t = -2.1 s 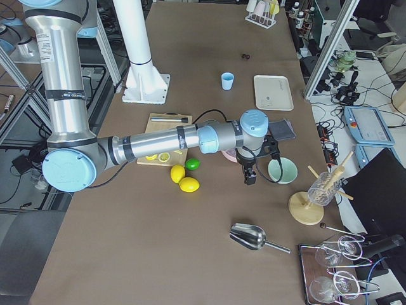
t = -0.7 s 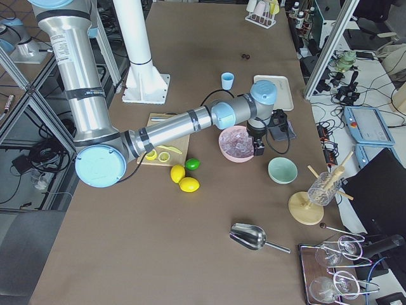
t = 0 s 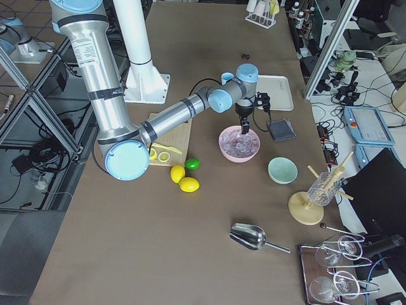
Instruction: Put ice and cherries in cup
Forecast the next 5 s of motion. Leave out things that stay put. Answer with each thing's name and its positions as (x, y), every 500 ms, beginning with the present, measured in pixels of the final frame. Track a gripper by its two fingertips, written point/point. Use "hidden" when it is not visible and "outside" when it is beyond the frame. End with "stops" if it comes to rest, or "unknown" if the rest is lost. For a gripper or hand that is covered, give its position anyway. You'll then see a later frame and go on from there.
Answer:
clear ice cube: (243, 151) (243, 151) (243, 151) (243, 151) (243, 151) (243, 151) (243, 151) (243, 151) (243, 151) (243, 148) (242, 138)
robot's right gripper: (241, 120)/(244, 134) (240, 129)/(243, 142) (241, 135)/(244, 148) (239, 139)/(242, 152) (239, 138)/(243, 151) (239, 139)/(242, 152) (239, 140)/(242, 152) (239, 141)/(242, 152) (240, 143)/(242, 152) (242, 145)/(243, 149) (243, 138)/(244, 142)

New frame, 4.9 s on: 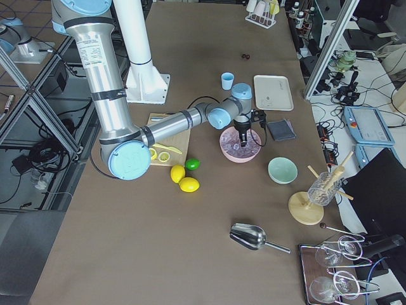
clear ice cube: (244, 146) (239, 119) (233, 93) (229, 70) (229, 71) (229, 73) hidden hidden hidden hidden hidden
robot's left gripper: (247, 1)/(244, 7) (247, 1)/(244, 7) (248, 1)/(244, 7) (248, 3)/(244, 9) (247, 4)/(244, 10) (247, 4)/(244, 10) (248, 4)/(244, 10) (248, 4)/(244, 10) (251, 14)/(247, 19) (251, 23)/(246, 28) (251, 22)/(246, 27)
robot's right gripper: (243, 142)/(243, 146) (244, 114)/(245, 119) (236, 79)/(237, 83) (228, 67)/(228, 70) (228, 66)/(228, 69) (229, 70)/(229, 72) (228, 72)/(229, 74) (231, 69)/(233, 76) (237, 67)/(240, 77) (246, 77)/(250, 88) (243, 109)/(250, 121)

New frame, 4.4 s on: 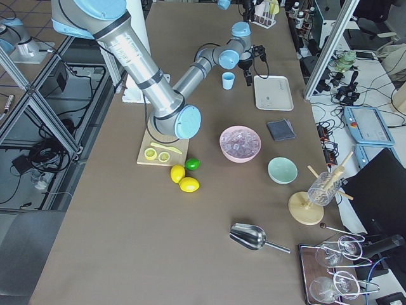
robot's right gripper: (245, 75)/(249, 86) (245, 104)/(251, 117) (236, 128)/(244, 139) (235, 139)/(243, 151) (234, 143)/(242, 154) (236, 146)/(239, 149) (238, 131)/(240, 134) (239, 93)/(240, 96) (231, 74)/(232, 77) stops

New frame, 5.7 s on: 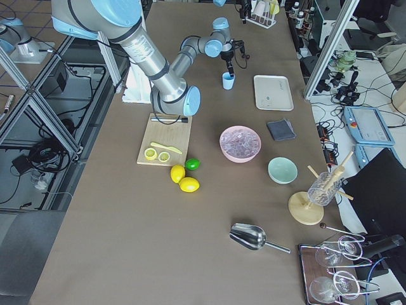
robot's right gripper: (231, 70)/(232, 77) (242, 76)/(245, 86) (246, 112)/(251, 122) (247, 129)/(254, 139) (244, 135)/(251, 147) (240, 139)/(247, 151) (241, 142)/(248, 153) (243, 142)/(247, 149) (244, 141)/(247, 147) (244, 137)/(248, 144) (246, 128)/(250, 135)

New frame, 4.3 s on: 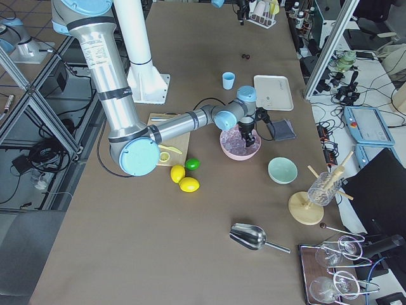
robot's right gripper: (244, 140)/(248, 146) (245, 133)/(249, 139) (246, 113)/(249, 120) (245, 80)/(247, 86) (241, 59)/(241, 64) (234, 64)/(235, 69) (230, 68)/(231, 73) (230, 72)/(231, 76) (229, 72)/(230, 77) (229, 71)/(231, 77) (232, 64)/(233, 73)

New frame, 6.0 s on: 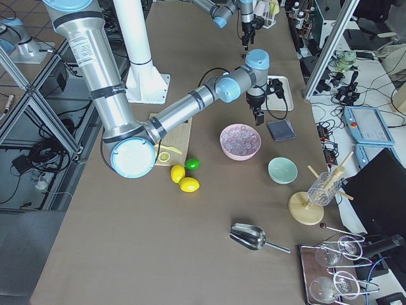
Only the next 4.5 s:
pair of dark cherries: (246, 57) (246, 57) (246, 57) (246, 57) (246, 57) (246, 57) (245, 56) (241, 58) (236, 62) (233, 64)
robot's left gripper: (251, 45)/(246, 51) (250, 47)/(245, 53) (250, 50)/(245, 57) (249, 51)/(244, 58) (249, 53)/(246, 58) (247, 57)/(246, 58) (247, 56)/(246, 57) (246, 50)/(245, 51) (235, 56)/(235, 57) (237, 67)/(237, 68)
robot's right gripper: (252, 109)/(258, 124) (239, 129)/(245, 145) (230, 146)/(237, 163) (226, 154)/(235, 171) (226, 155)/(235, 173) (225, 156)/(234, 173) stops

